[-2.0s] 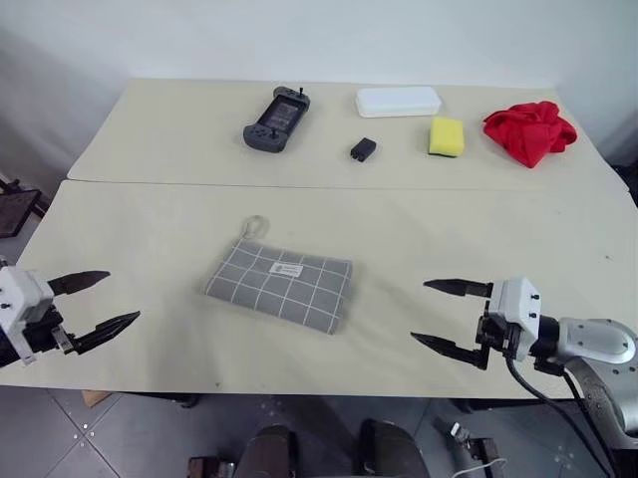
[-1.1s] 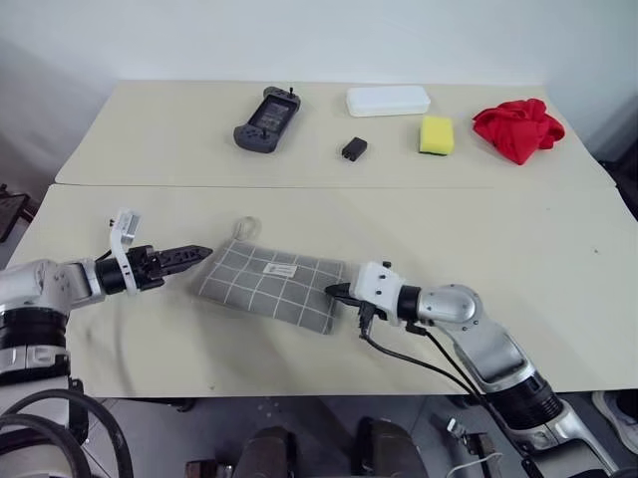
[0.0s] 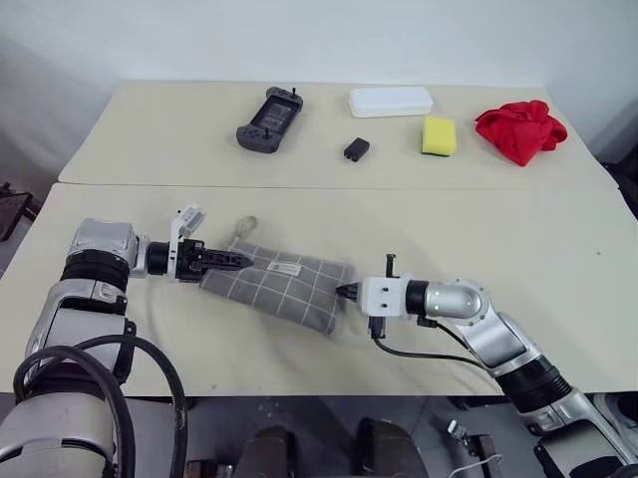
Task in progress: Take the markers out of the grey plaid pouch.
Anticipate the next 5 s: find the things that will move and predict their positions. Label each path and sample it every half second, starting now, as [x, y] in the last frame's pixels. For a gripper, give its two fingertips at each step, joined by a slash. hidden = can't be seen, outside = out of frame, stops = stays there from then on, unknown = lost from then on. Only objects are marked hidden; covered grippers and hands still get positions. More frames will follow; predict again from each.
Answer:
grey plaid pouch: [278, 285] [280, 286] [326, 208] [367, 227] [379, 228] [401, 239] [397, 242] [393, 234] [361, 248] [392, 250] [406, 257]
left gripper: [247, 265]/[254, 263] [247, 273]/[252, 272] [294, 219]/[298, 216] [327, 231]/[333, 235] [327, 233]/[331, 237] [352, 248]/[355, 254] [349, 252]/[352, 257] [349, 245]/[354, 249] [323, 253]/[328, 253] [346, 251]/[352, 254] [359, 259]/[363, 264]
right gripper: [335, 289]/[336, 292] [343, 291]/[344, 294] [450, 226]/[428, 260] [369, 211]/[350, 226] [397, 188]/[401, 210] [357, 225]/[354, 227] [351, 228]/[348, 230] [354, 198]/[351, 199] [440, 170]/[438, 171] [428, 171]/[426, 174] [385, 215]/[382, 218]

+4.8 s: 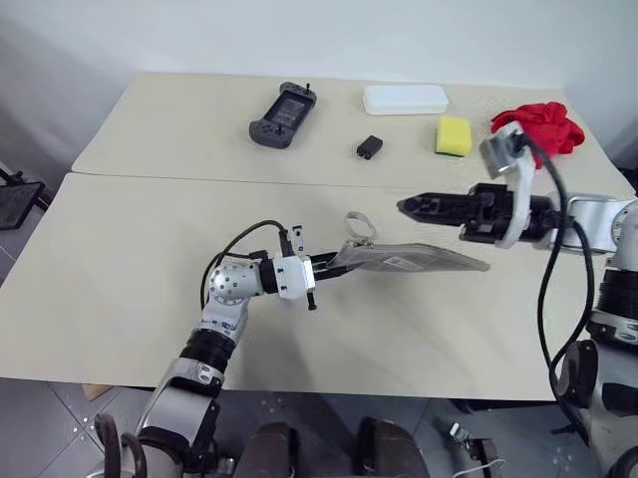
grey plaid pouch: [405, 258] [409, 256] [407, 253] [394, 247] [372, 239] [358, 237] [355, 246] [380, 268] [392, 283] [387, 290] [382, 295]
left gripper: [359, 257]/[364, 262] [359, 261]/[363, 267] [356, 260]/[360, 265] [345, 254]/[349, 258] [328, 245]/[332, 246] [317, 243]/[321, 242] [316, 253]/[320, 252] [336, 273]/[341, 273] [346, 288]/[351, 289] [342, 294]/[347, 296] [339, 296]/[344, 298]
right gripper: [400, 203]/[397, 206] [363, 233]/[360, 236] [357, 227]/[354, 230] [382, 213]/[379, 215] [426, 192]/[424, 194] [457, 188]/[454, 190] [475, 229]/[471, 235] [516, 233]/[511, 242] [452, 243]/[449, 250] [391, 269]/[389, 276] [380, 284]/[380, 291]

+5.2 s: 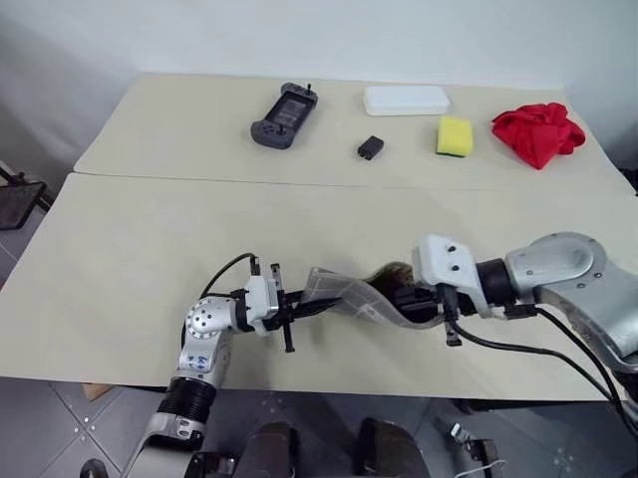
grey plaid pouch: [379, 296] [370, 302] [368, 304] [369, 299] [371, 294] [372, 288] [381, 297] [385, 300] stops
red and black marker: hidden hidden hidden hidden hidden [456, 220] [528, 273] [548, 295] [552, 295] hidden hidden
left gripper: [338, 297]/[343, 299] [337, 304]/[342, 308] [336, 308]/[341, 312] [334, 306]/[339, 309] [332, 303]/[337, 306] [330, 303]/[335, 304] [336, 311]/[341, 312] [340, 313]/[345, 314] stops
right gripper: [377, 294]/[378, 302] [349, 297]/[352, 309] [347, 302]/[349, 312] [365, 280]/[368, 294] [384, 258]/[387, 275] [419, 205]/[418, 222] [504, 260]/[500, 264] [524, 275]/[503, 289] [455, 242]/[453, 271] [404, 272]/[409, 289] [366, 297]/[372, 310]

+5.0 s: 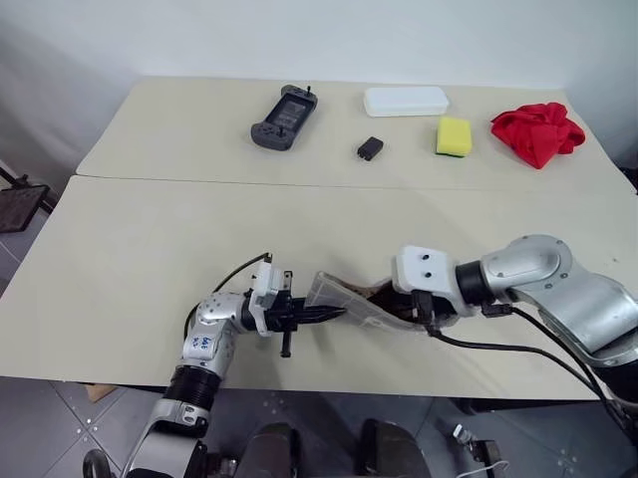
grey plaid pouch: [383, 303] [375, 300] [368, 300] [372, 299] [377, 298] [380, 302] [379, 281] [377, 282] [377, 284] stops
green highlighter: hidden hidden hidden hidden [370, 300] hidden hidden hidden [389, 283] [388, 281] [411, 255]
left gripper: [343, 309]/[348, 311] [342, 307]/[347, 309] [337, 307]/[342, 309] [336, 307]/[341, 310] [339, 306]/[344, 309] [343, 311]/[347, 315] [348, 285]/[353, 287] [341, 292]/[346, 293] [340, 298]/[345, 299] [337, 301]/[342, 303] [332, 302]/[337, 304]
right gripper: [366, 297]/[372, 310] [351, 297]/[357, 313] [340, 297]/[346, 314] [348, 298]/[353, 313] [364, 292]/[367, 306] [365, 302]/[370, 317] [363, 288]/[367, 301] [370, 277]/[374, 289] [374, 276]/[377, 288] [383, 269]/[377, 292] [406, 235]/[399, 261]

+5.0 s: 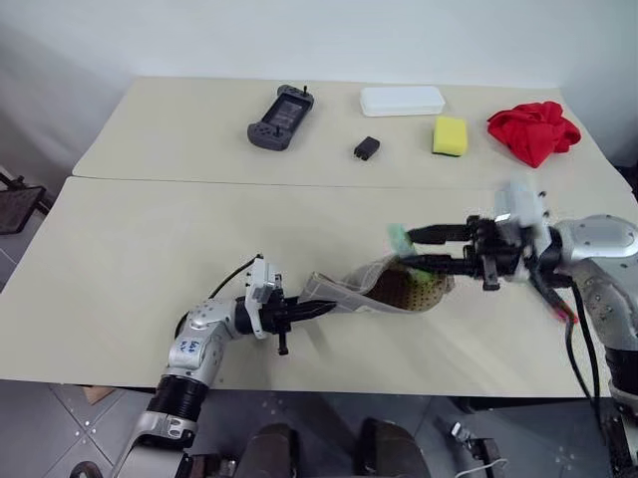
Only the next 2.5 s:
grey plaid pouch: [377, 288] [364, 282] [325, 270] [232, 252] [165, 260] [155, 265]
green highlighter: [411, 255] [467, 274] [500, 287] [494, 286] [488, 282] [485, 282]
left gripper: [332, 302]/[337, 304] [321, 299]/[326, 300] [288, 285]/[293, 285] [203, 264]/[206, 261] [123, 288]/[126, 285] [99, 279]/[128, 317]
right gripper: [406, 235]/[399, 261] [462, 256]/[449, 272] [485, 261]/[465, 281] [439, 233]/[419, 277] [429, 250]/[414, 295] [441, 256]/[435, 305]

